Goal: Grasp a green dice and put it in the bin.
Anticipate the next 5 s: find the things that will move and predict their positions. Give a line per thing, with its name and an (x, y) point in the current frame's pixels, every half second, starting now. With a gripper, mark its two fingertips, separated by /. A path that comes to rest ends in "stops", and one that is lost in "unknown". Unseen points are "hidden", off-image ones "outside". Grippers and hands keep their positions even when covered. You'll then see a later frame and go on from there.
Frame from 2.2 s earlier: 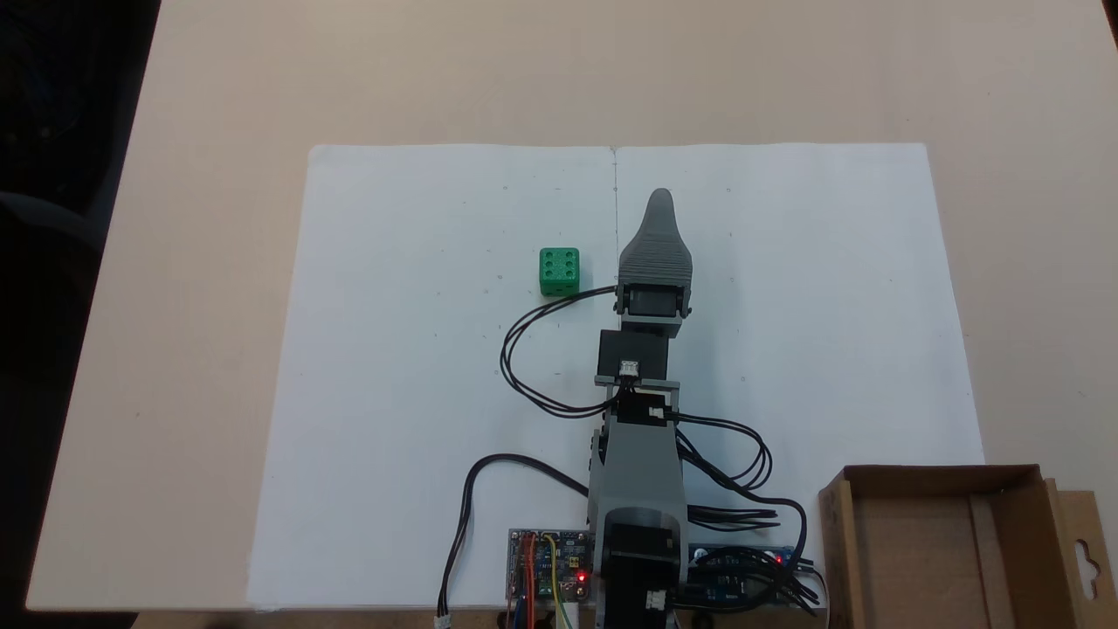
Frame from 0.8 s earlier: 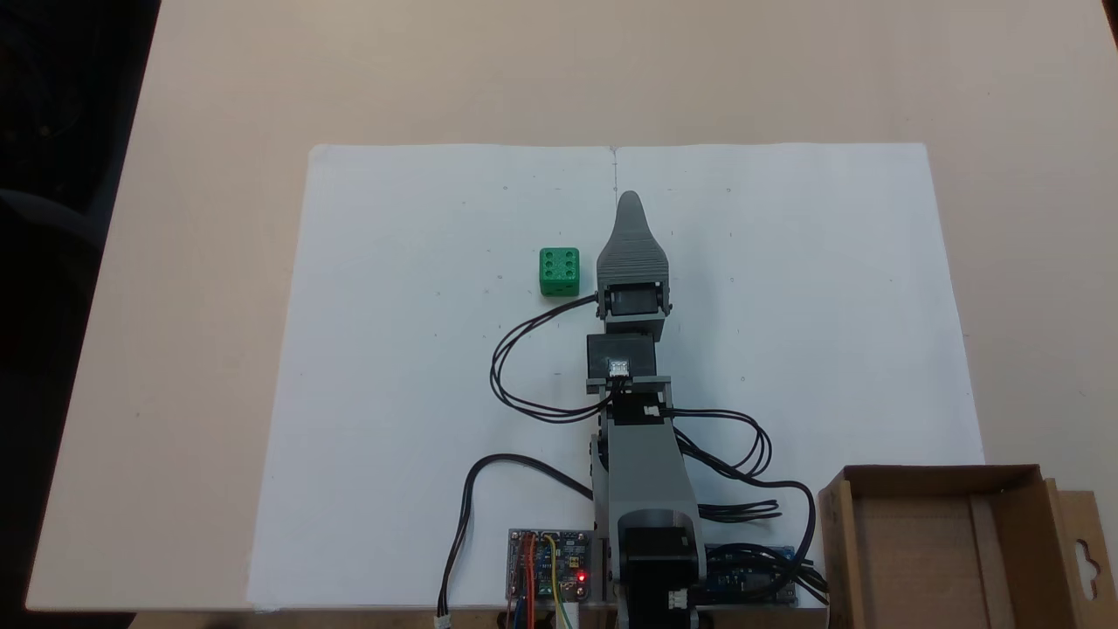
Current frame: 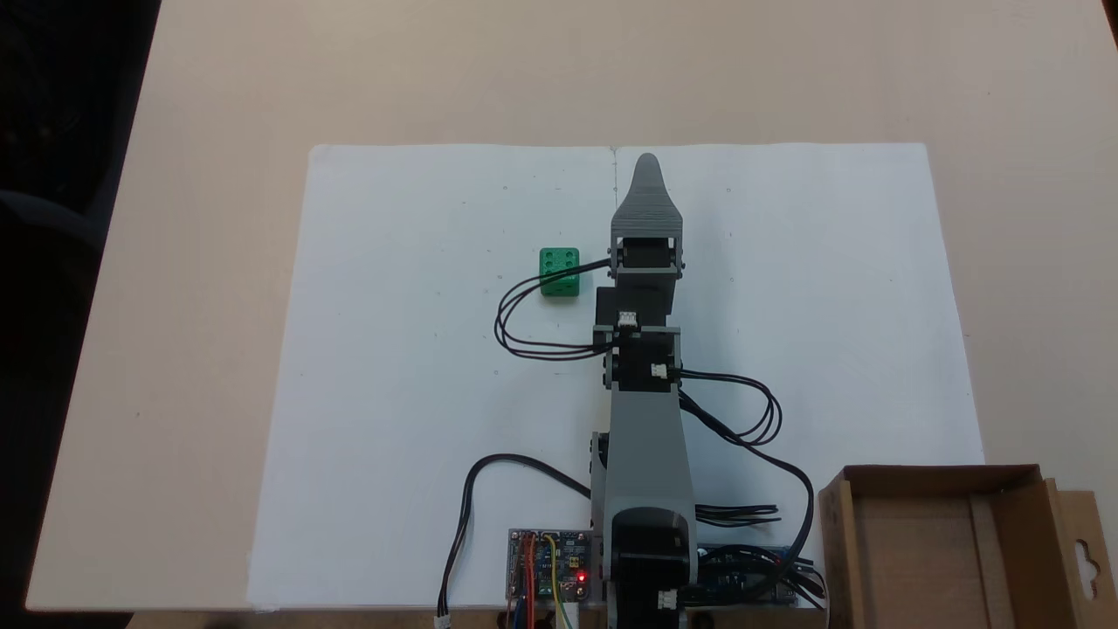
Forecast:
gripper: (643, 164)/(636, 205) (620, 148)/(618, 208) (606, 220)/(602, 277) (598, 214)/(587, 270) (576, 233)/(571, 286) (573, 248)/(568, 298) (565, 243)/(561, 293) (560, 245)/(555, 294) (558, 255)/(554, 297) (559, 264)/(555, 297) (558, 268)/(554, 300)

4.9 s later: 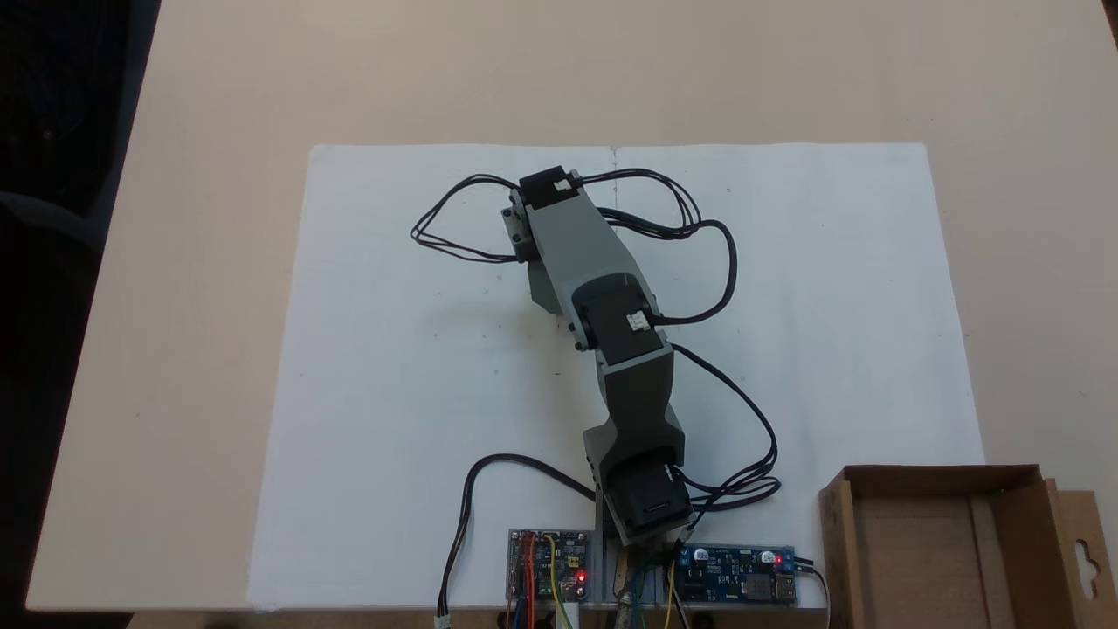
gripper: (558, 267)/(554, 300) (567, 268)/(563, 293) (728, 171)/(707, 195) (997, 288)/(964, 305) (1029, 497)/(989, 504) (1035, 533)/(962, 539) (1039, 511)/(966, 521) (1051, 264)/(983, 301) (844, 66)/(810, 128) (638, 142)/(633, 200) (631, 221)/(626, 271)

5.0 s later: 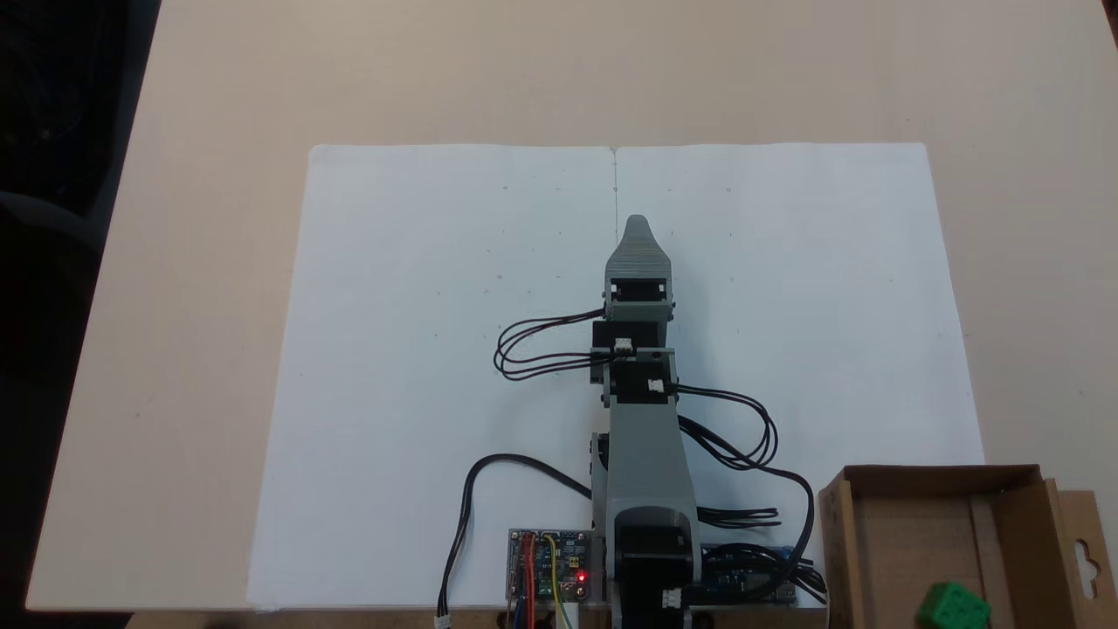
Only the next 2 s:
gripper: (631, 221)/(626, 271) (633, 229)/(628, 270) (638, 207)/(631, 236) (641, 204)/(634, 225) (638, 204)/(630, 225)

